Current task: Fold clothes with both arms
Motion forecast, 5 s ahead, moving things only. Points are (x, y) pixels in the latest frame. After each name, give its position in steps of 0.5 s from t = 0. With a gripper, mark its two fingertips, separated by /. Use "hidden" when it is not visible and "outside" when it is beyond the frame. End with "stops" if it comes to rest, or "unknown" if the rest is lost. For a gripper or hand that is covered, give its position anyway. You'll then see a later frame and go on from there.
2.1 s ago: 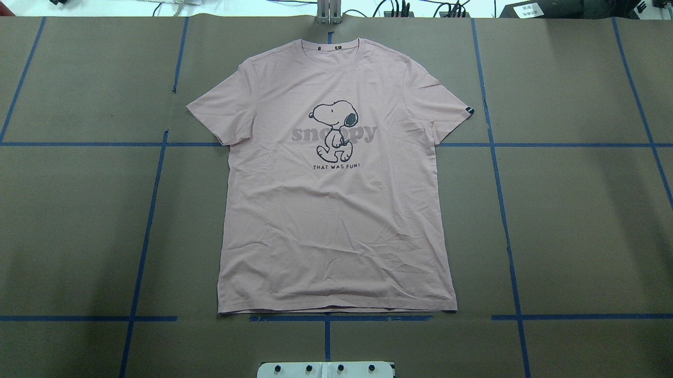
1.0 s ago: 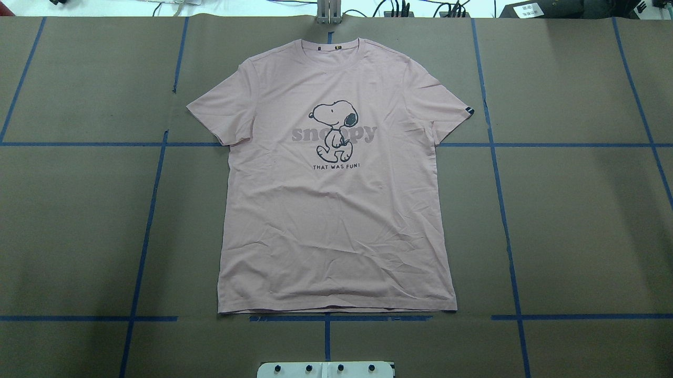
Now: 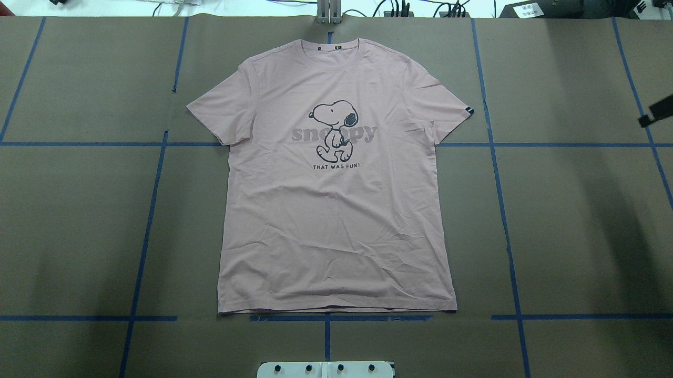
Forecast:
robot's right gripper: (597, 111)/(631, 109) (483, 92)/(517, 96) (457, 100)/(487, 105) (455, 109)/(483, 113) (462, 113)/(475, 114) (465, 111)/(465, 111) (466, 105)/(468, 105) (460, 104)/(481, 107) (460, 107)/(482, 110) (464, 109)/(477, 111) (459, 103)/(460, 103)

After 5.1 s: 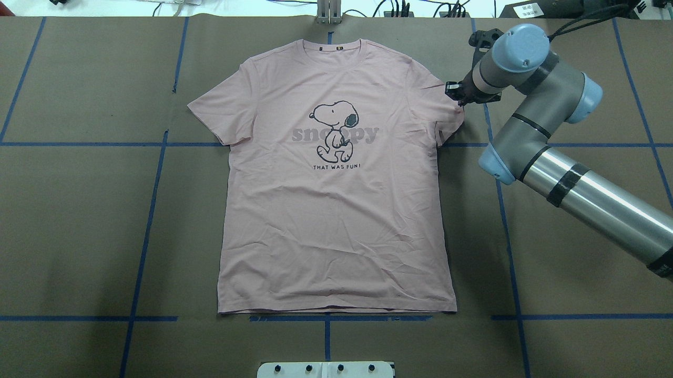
robot's left gripper: outside outside outside outside/(23, 95) (108, 87)/(143, 78) (161, 92)/(190, 87) (179, 99)/(202, 96) (184, 105)/(202, 103) (198, 102)/(198, 102) (236, 94)/(236, 94) (267, 90)/(268, 90)
robot's right gripper: (453, 101)/(454, 101) (397, 100)/(398, 100) (383, 95)/(395, 97) (374, 96)/(408, 100) (406, 107)/(442, 113) (435, 106)/(471, 114) (442, 108)/(478, 116) stops

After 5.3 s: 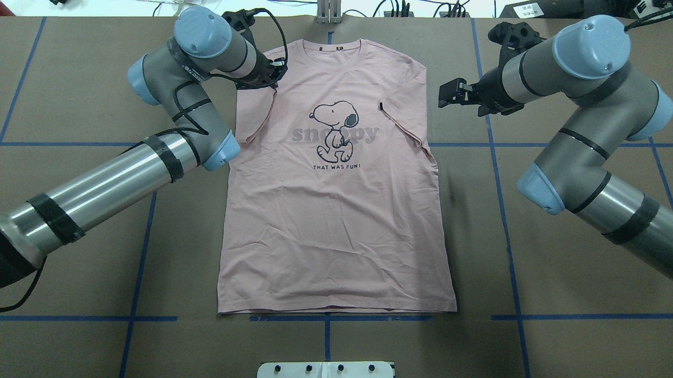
robot's left gripper: (275, 86)/(276, 85) (275, 90)/(286, 85) (267, 130)/(286, 121) (256, 149)/(277, 139) (255, 152)/(276, 143) (255, 153)/(276, 144) (254, 153)/(275, 144) (254, 152)/(275, 143) (243, 177)/(266, 166) (233, 256)/(258, 243) (204, 288)/(229, 274)
robot's right gripper: (441, 105)/(477, 113) (434, 109)/(469, 120) (409, 188)/(443, 207) (412, 265)/(442, 283) (425, 281)/(453, 299) (434, 289)/(461, 305) (438, 293)/(461, 307) (447, 303)/(448, 303) stops

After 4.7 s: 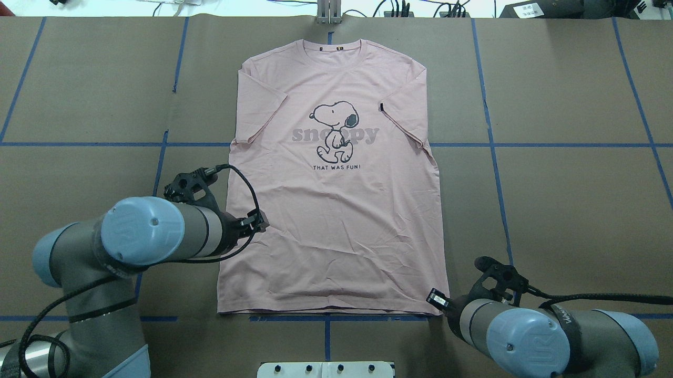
pink Snoopy T-shirt: (334, 182) (334, 182) (334, 182) (334, 182) (334, 182) (335, 189) (337, 198) (335, 173) (333, 158) (330, 144) (330, 133)
robot's left gripper: (226, 270)/(251, 256) (200, 296)/(225, 282) (202, 308)/(226, 296) (211, 312)/(230, 303) (221, 308)/(221, 308) (221, 313)/(222, 313) (220, 330)/(220, 330) (234, 244)/(234, 244) (214, 151)/(214, 151) (203, 123)/(203, 123) (210, 83)/(210, 83)
robot's right gripper: (444, 306)/(445, 306) (442, 306)/(443, 306) (441, 306)/(441, 306) (441, 306)/(442, 306) (440, 306)/(441, 307) (446, 308)/(446, 308) (465, 308)/(465, 308) (439, 223)/(439, 223) (443, 136)/(444, 136) (446, 98)/(446, 98) (439, 62)/(439, 63)

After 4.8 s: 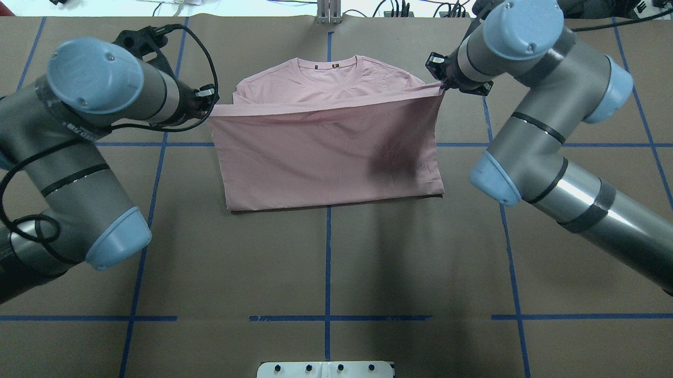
pink Snoopy T-shirt: (329, 135) (330, 130) (331, 126) (330, 124) (330, 124) (330, 124) (330, 124) (330, 124) (330, 124) (330, 124) (353, 160)
robot's left gripper: (204, 97)/(205, 97) (218, 77)/(219, 77) (223, 76)/(224, 76) (227, 74)/(232, 73) (225, 76)/(233, 72) (211, 90)/(221, 85) (205, 97)/(215, 92) stops
robot's right gripper: (444, 72)/(445, 72) (433, 64)/(434, 64) (426, 70)/(426, 70) (425, 73)/(426, 73) (424, 72)/(426, 72) (406, 74)/(434, 85) (417, 148)/(449, 165) (419, 166)/(442, 179) (423, 169)/(442, 180) (436, 177)/(437, 177) (444, 223)/(445, 223)

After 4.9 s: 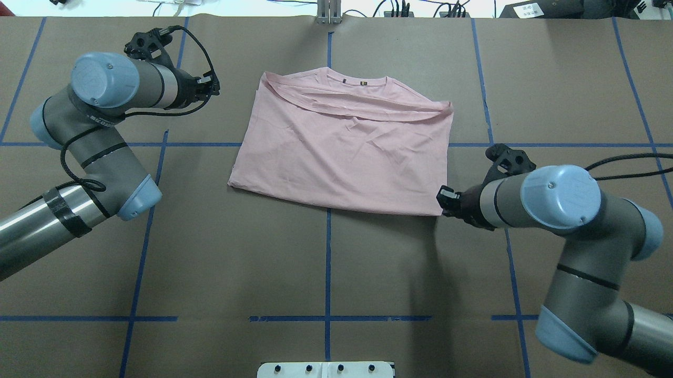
pink Snoopy T-shirt: (346, 146) (395, 241) (401, 260) (402, 265) (402, 265) (402, 265) (402, 265) (402, 265) (379, 252) (341, 224) (309, 192)
robot's left gripper: (207, 97)/(218, 92) (225, 111)/(237, 104) (238, 169)/(265, 150) (253, 248)/(283, 231) (256, 259)/(280, 246) (257, 252)/(278, 241) (264, 249)/(278, 241) (271, 244)/(275, 242) (250, 220)/(251, 220) (231, 150)/(231, 150) (229, 83)/(230, 83)
robot's right gripper: (445, 210)/(445, 210) (459, 344)/(460, 344) outside (445, 295)/(485, 321) (450, 276)/(488, 303) (449, 273)/(487, 300) (450, 270)/(487, 296) (450, 269)/(487, 296) (449, 268)/(486, 295) (447, 260)/(484, 287) (430, 252)/(466, 280)

